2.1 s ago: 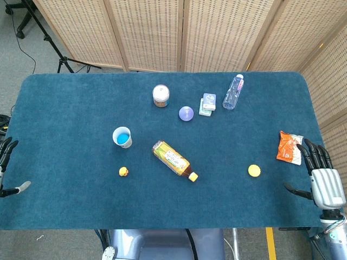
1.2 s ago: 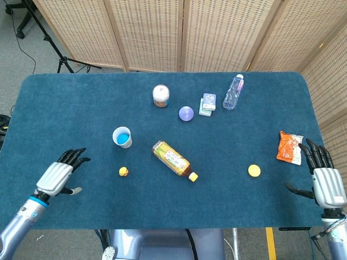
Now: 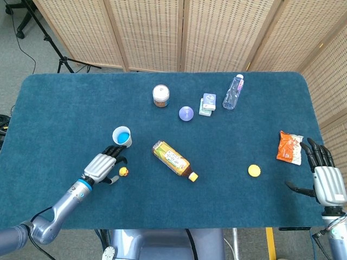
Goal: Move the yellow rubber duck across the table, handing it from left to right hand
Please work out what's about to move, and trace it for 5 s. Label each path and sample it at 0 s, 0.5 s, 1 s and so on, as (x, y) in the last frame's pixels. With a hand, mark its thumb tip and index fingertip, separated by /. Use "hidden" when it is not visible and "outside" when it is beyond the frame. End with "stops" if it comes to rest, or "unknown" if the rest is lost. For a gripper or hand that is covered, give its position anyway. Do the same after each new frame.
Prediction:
yellow rubber duck: (124, 172) (123, 173) (122, 175) (134, 182) (164, 192) (178, 200) (182, 201) (181, 200) stops
left robot hand: (118, 177)/(126, 163) (119, 177)/(124, 168) (118, 178)/(123, 170) (129, 185)/(136, 177) (159, 193)/(168, 188) (174, 200)/(182, 196) (178, 202)/(186, 198) (175, 201)/(189, 192) (172, 200)/(196, 185) (133, 172)/(151, 145) (45, 166)/(38, 127)
right robot hand: (286, 182)/(300, 143) (287, 182)/(301, 143) (288, 182)/(303, 142) (289, 182)/(304, 142) (290, 180)/(307, 141) (291, 180)/(309, 141) (292, 179)/(310, 140) (292, 179)/(310, 140) (293, 179)/(310, 140) (290, 181)/(306, 142) (277, 186)/(282, 145)

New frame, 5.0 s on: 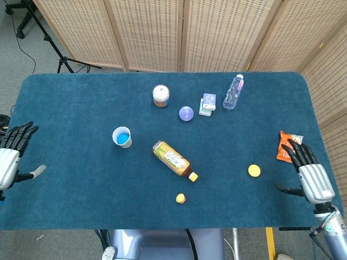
yellow rubber duck: (181, 199) (181, 199) (181, 199) (181, 199) (181, 199) (181, 199) (179, 198) hidden (191, 172) (232, 157) (242, 163)
left robot hand: (45, 166)/(38, 127) (26, 166)/(13, 126) (25, 167)/(12, 127) (27, 167)/(14, 127) (27, 167)/(14, 127) (28, 167)/(16, 127) (28, 168)/(17, 128) stops
right robot hand: (277, 186)/(282, 145) (234, 196)/(218, 169) (203, 202)/(183, 186) (185, 203)/(167, 193) (183, 202)/(167, 193) (183, 202)/(170, 194) (182, 201)/(172, 194) (181, 200)/(171, 193) (195, 177)/(185, 166) (234, 162)/(228, 151) (244, 169)/(239, 158)

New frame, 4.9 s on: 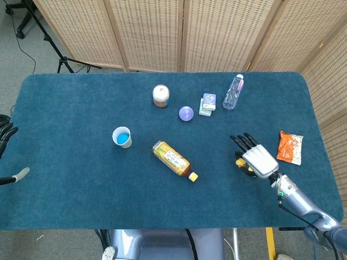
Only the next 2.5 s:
yellow rubber duck: (241, 162) (249, 167) (253, 170) stops
left robot hand: (29, 168)/(18, 128) (30, 169)/(20, 129) (33, 171)/(23, 131) (33, 171)/(24, 131) (32, 170)/(23, 131) (25, 172)/(10, 132)
right robot hand: (242, 168)/(237, 157) (252, 173)/(247, 162) (255, 175)/(250, 164) (255, 175)/(250, 164) (257, 170)/(251, 160) (273, 178)/(279, 139)

